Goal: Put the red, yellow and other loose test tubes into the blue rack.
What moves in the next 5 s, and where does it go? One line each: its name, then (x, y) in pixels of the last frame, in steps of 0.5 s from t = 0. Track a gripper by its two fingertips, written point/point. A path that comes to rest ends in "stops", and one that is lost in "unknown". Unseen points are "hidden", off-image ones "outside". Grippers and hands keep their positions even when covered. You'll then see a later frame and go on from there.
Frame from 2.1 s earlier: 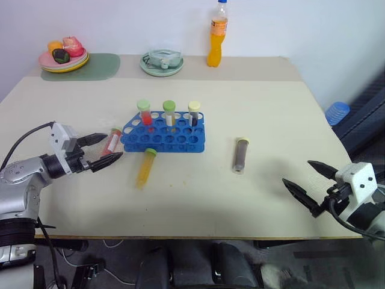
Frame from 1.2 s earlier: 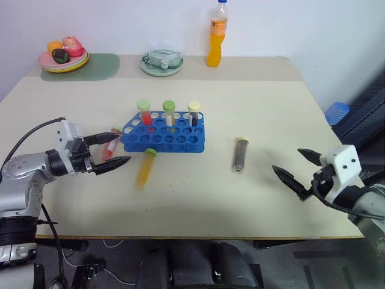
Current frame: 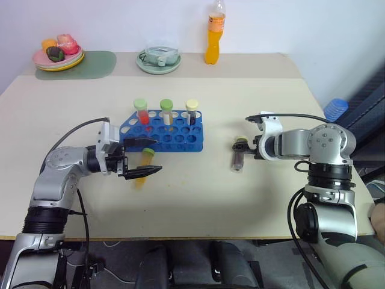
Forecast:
dark test tube with cream cap: (239, 155) (247, 156) (223, 149) (186, 119) (183, 121) (182, 122) (183, 124) (184, 124) (187, 125) (189, 130) (190, 131)
left gripper: (158, 141)/(162, 167) (158, 146)/(162, 173) (156, 148)/(162, 173) (139, 144)/(151, 164) (130, 141)/(145, 161) (124, 140)/(140, 160) (123, 141)/(140, 161) (123, 141)/(140, 161) (123, 140)/(140, 160) (124, 140)/(141, 158) (128, 145)/(142, 157)
right gripper: (232, 148)/(236, 144) (238, 148)/(241, 142) (210, 143)/(221, 134) (174, 114)/(188, 106) (172, 116)/(186, 108) (172, 117)/(185, 110) (173, 119)/(186, 112) (175, 119)/(188, 113) (179, 119)/(193, 114) (184, 133)/(199, 120) (200, 152)/(209, 135)

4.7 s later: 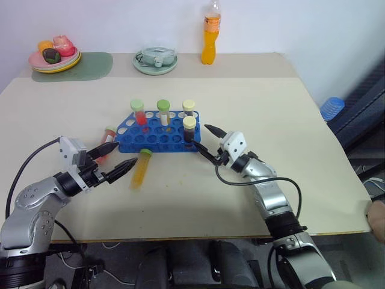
dark test tube with cream cap: (189, 131) (191, 132) (194, 132) (195, 132) stops
yellow test tube with green cap: (141, 170) (143, 169) (145, 168) (145, 167) (141, 167) (135, 139) (150, 115) (169, 118) (176, 124) (173, 130) (172, 132)
red test tube with pale green cap: (105, 144) hidden hidden hidden hidden (115, 142) hidden (117, 141) stops
left gripper: (120, 142)/(138, 158) (134, 147)/(145, 157) (148, 152)/(152, 157) (152, 155)/(154, 159) (147, 157)/(150, 164) (132, 126)/(144, 131) (143, 101)/(159, 105) (164, 107)/(178, 110) (172, 113)/(185, 118) (172, 113)/(188, 124) (128, 95)/(148, 102)
right gripper: (192, 140)/(205, 125) (205, 161)/(213, 141) (217, 181)/(221, 158) (221, 186)/(224, 162) (219, 182)/(223, 158) (217, 178)/(220, 155) (220, 175)/(224, 153) (224, 171)/(231, 151) (227, 169)/(236, 149) (228, 169)/(237, 149) (223, 169)/(232, 150)

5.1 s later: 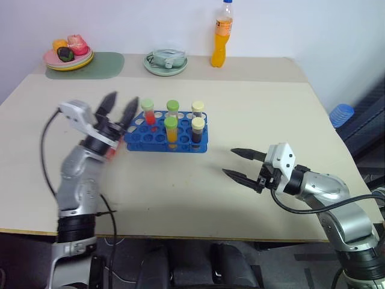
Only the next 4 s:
red test tube with pale green cap: (117, 141) (117, 141) (113, 143) (115, 143) (108, 144) (121, 123) (137, 113) (149, 120) (151, 124)
left gripper: (117, 91)/(138, 96) (111, 116)/(114, 118) (122, 129)/(125, 132) (123, 129)/(125, 135) (112, 137)/(115, 141) (120, 115)/(130, 119) (131, 105)/(145, 108) (144, 113)/(157, 118) (145, 118)/(159, 123)
right gripper: (222, 169)/(230, 150) (217, 171)/(224, 152) (218, 173)/(227, 155) (220, 175)/(229, 156) (220, 175)/(227, 155) (223, 175)/(230, 155) (227, 175)/(235, 156) (231, 175)/(239, 155) (232, 174)/(241, 154)

